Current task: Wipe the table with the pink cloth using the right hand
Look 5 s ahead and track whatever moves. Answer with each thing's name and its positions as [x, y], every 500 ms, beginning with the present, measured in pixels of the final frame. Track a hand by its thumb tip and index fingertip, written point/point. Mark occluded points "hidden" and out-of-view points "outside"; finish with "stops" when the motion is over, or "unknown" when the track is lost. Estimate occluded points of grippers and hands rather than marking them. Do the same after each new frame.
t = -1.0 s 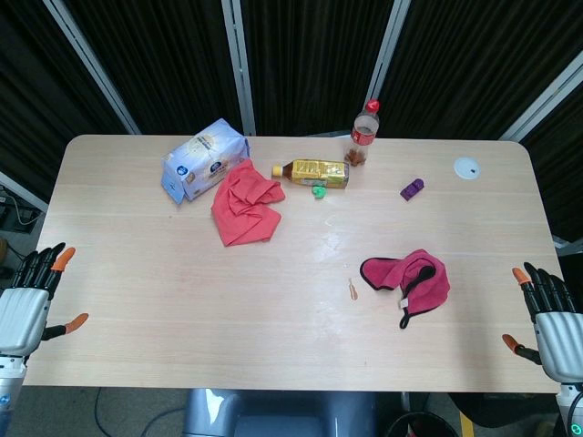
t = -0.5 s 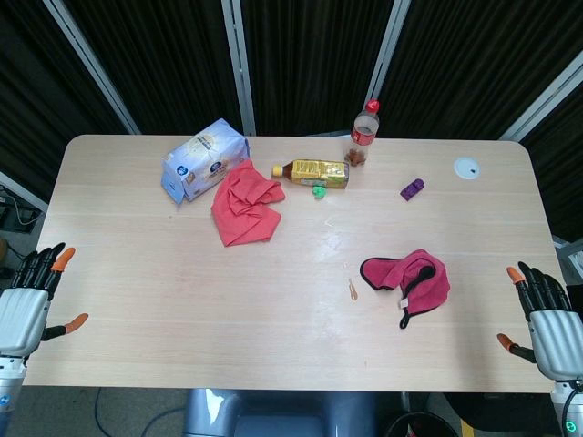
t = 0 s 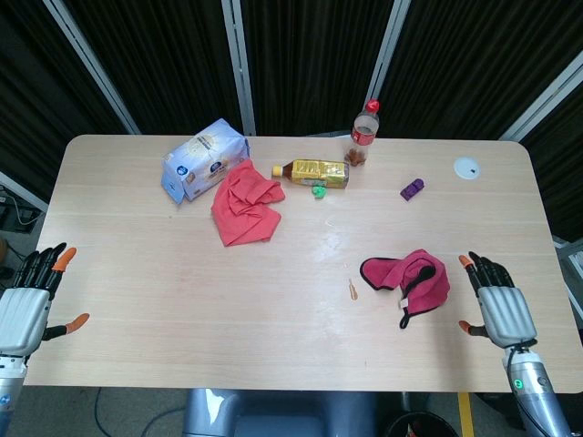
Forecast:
pink cloth with black trim: [412, 281] [412, 281] [412, 281] [400, 278] [361, 277] [339, 283] [381, 277] [404, 272] [368, 280] [358, 271] [398, 243]
right robot hand: [460, 322]/[461, 258] [441, 305]/[440, 248] [433, 297]/[433, 252] [418, 287]/[418, 259] [373, 291]/[371, 266] [346, 305]/[342, 278] [399, 295]/[398, 269] [410, 291]/[411, 264] [362, 301]/[360, 274] [361, 289]/[360, 262] [407, 253]/[410, 226]

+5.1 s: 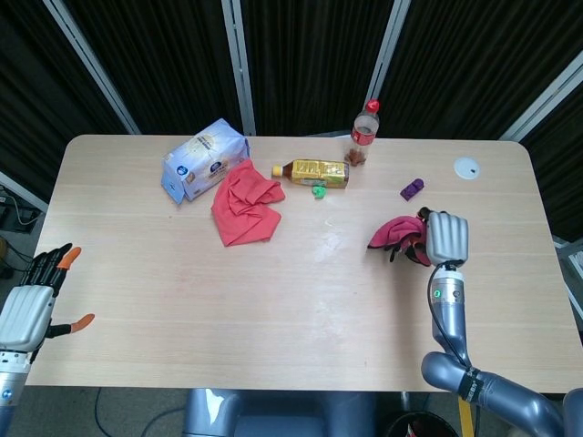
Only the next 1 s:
pink cloth with black trim: [406, 238] [394, 244] [394, 244]
right robot hand: [416, 246]/[420, 218] [430, 249]/[432, 188] [455, 273]/[461, 209]

